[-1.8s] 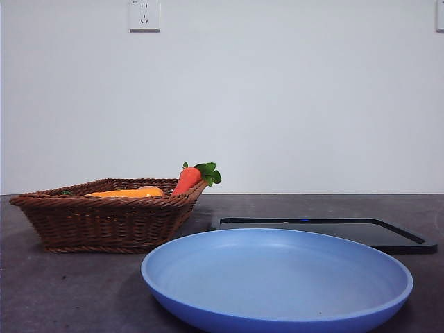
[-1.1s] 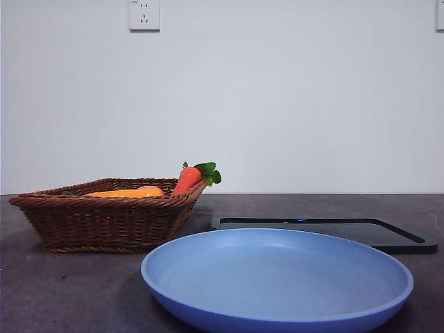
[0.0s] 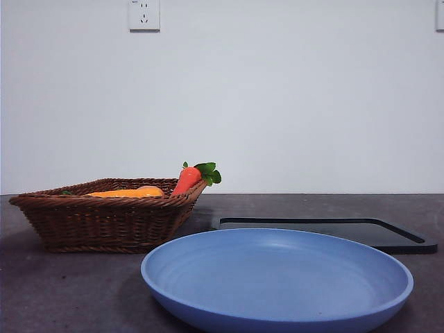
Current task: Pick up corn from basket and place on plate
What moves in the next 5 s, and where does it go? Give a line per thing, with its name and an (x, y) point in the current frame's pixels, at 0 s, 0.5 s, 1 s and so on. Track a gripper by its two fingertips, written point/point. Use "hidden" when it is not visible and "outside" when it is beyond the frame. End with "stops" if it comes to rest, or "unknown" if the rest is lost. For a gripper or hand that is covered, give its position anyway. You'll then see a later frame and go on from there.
blue plate: (277, 282) (277, 282) (277, 282) (277, 282) (293, 280) (309, 166) (322, 75) (323, 81) (316, 110) (272, 156) (251, 158)
orange-yellow corn cob: (122, 201) (122, 201) (122, 201) (122, 201) (122, 201) (122, 201) (122, 201) (119, 191) (130, 140) (188, 98) (221, 129)
left gripper: outside outside outside outside (21, 53)/(0, 47) (93, 121)/(70, 117) (149, 190)/(125, 187) (152, 194)/(126, 188) (169, 140)/(138, 134) (233, 93)/(197, 88) (270, 130)/(235, 123)
right gripper: outside (425, 85)/(443, 105) (376, 172)/(405, 193) (349, 251)/(370, 260) (361, 248)/(370, 253) (383, 147)/(392, 154) (402, 67)/(411, 75) (404, 71)/(412, 79) (393, 96)/(400, 103) (344, 147)/(350, 151) (325, 157)/(331, 160)

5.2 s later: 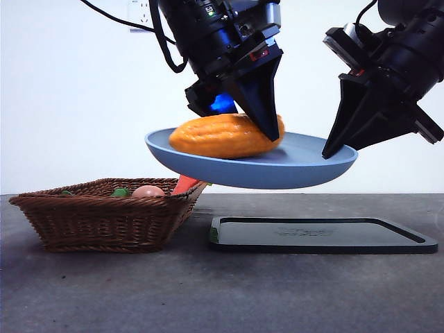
blue plate: (251, 158) (254, 162) (290, 174) (298, 209) (302, 221) stops
orange-yellow corn cob: (227, 136) (247, 144) (284, 165) (290, 205) (292, 214) stops
left gripper: (275, 140)/(241, 130) (274, 134)/(240, 130) (231, 40)/(204, 29) outside outside outside outside outside outside outside outside
right gripper: (325, 157)/(331, 160) (328, 157)/(334, 160) (356, 172)/(361, 176) (357, 208)/(362, 211) (353, 215)/(373, 225) (397, 123)/(422, 136) (391, 0)/(414, 16) (385, 0)/(409, 6) outside outside outside

